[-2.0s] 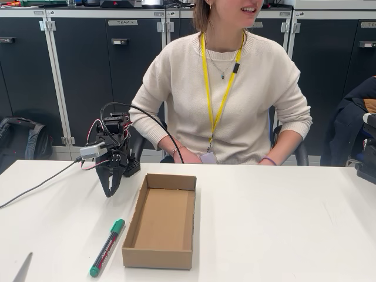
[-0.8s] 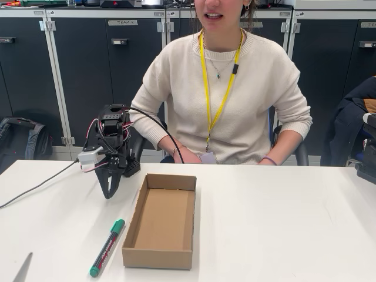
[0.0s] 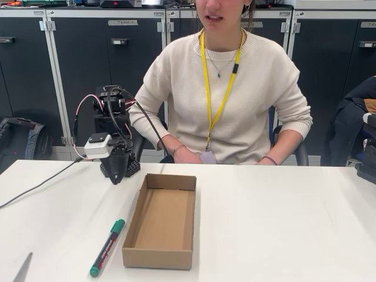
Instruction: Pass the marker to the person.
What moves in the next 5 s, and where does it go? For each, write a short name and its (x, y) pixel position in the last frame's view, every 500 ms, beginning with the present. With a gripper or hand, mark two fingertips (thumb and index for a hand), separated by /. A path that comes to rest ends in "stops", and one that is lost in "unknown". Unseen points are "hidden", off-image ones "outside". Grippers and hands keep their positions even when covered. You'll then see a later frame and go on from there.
green-capped marker: (107, 247) (107, 247) (107, 247) (107, 248) (107, 249) (106, 250) (106, 252) (106, 254) (108, 254) (109, 256) (107, 252)
shallow cardboard box: (163, 220) (163, 220) (163, 220) (163, 220) (163, 220) (164, 220) (165, 220) (168, 220) (173, 221) (172, 221) (164, 221)
hand on the left: (201, 163)/(198, 172) (201, 163)/(198, 172) (201, 163)/(199, 172) (203, 163)/(200, 172) (203, 163)/(200, 172) (203, 163)/(200, 172) (203, 163)/(200, 172) (203, 163)/(200, 172) (204, 162)/(200, 171) (206, 157)/(203, 166) (213, 159)/(207, 166)
hand on the right: outside outside outside (253, 122)/(227, 142) (269, 136)/(241, 153) (281, 149)/(252, 163) (280, 154)/(253, 169) (280, 158)/(254, 174) (279, 160)/(254, 175) (276, 160)/(250, 177) (222, 175)/(197, 224)
gripper: (115, 186)/(115, 186) (100, 217)/(100, 217) (113, 218)/(113, 218) (121, 219)/(123, 219) (122, 223)/(132, 223) (124, 222)/(137, 223) (125, 228)/(138, 230) (133, 229)/(147, 230) (135, 234)/(150, 236) (130, 240)/(144, 242) (125, 238)/(130, 238)

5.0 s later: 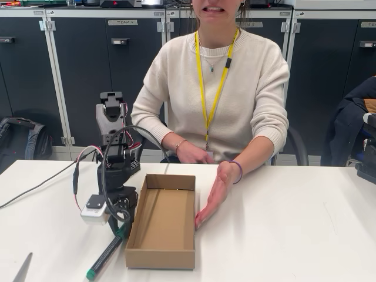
green-capped marker: (107, 252) (99, 194) (106, 168) (172, 147) (213, 145) (243, 127) (239, 151) (235, 154) (234, 164) (233, 168) (232, 168)
hand on the right: (222, 175)/(197, 224) (224, 172)/(199, 227) (269, 161)/(239, 178) (269, 160)/(239, 178) (264, 167)/(231, 183) (262, 167)/(229, 182) (265, 164)/(234, 179) (264, 166)/(232, 181) stops
gripper: (125, 238)/(130, 238) (119, 196)/(125, 195) (118, 180)/(124, 178) (175, 162)/(179, 159) (212, 158)/(215, 155) (235, 140)/(237, 137) (224, 159)/(226, 156) (221, 156)/(223, 153) (222, 154)/(228, 147) stops

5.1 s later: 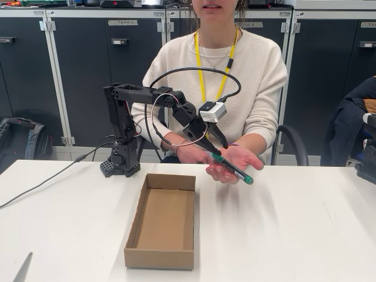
green-capped marker: (232, 169) (234, 170) (234, 170) (233, 171) (232, 173) (233, 174) (236, 175) (239, 175) (258, 171) (281, 163) (277, 157)
hand on the left: (213, 160)/(208, 166) (214, 160)/(209, 166) (214, 160)/(210, 166) (214, 159)/(211, 165) (213, 160)/(210, 165) (214, 160)/(210, 166) (216, 161)/(211, 166) (217, 161)/(211, 166) (216, 161)/(209, 166) (213, 162)/(205, 167) (204, 165)/(201, 173)
hand on the right: (262, 168)/(232, 182) (263, 169)/(234, 183) (262, 170)/(234, 184) (261, 171)/(232, 184) (259, 174)/(231, 186) (259, 175)/(234, 188) (260, 176)/(239, 189) (260, 177)/(243, 189) (274, 172)/(262, 183) (290, 163)/(282, 172) (273, 154)/(271, 164)

